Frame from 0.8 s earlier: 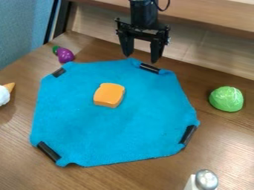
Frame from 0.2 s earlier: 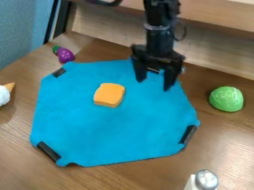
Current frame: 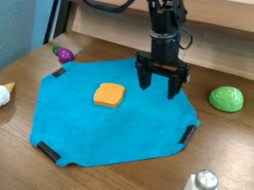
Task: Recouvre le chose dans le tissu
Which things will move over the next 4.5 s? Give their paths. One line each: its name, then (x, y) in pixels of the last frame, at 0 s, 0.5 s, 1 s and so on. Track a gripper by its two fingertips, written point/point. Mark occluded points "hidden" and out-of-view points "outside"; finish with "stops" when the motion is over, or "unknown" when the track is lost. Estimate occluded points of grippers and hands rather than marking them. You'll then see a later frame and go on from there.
blue cloth with black tabs: (112, 114) (112, 114) (112, 114) (111, 114) (111, 114) (108, 113) (99, 108) (90, 103) (84, 103) (81, 102)
black robot gripper: (144, 90)/(170, 99) (158, 106)/(187, 118) (167, 118)/(196, 130) (171, 125)/(192, 133) (175, 131)/(187, 136) (170, 132)/(176, 133) (132, 107)/(137, 108) (93, 83)/(98, 83) (80, 77)/(84, 76) (78, 80)/(82, 79)

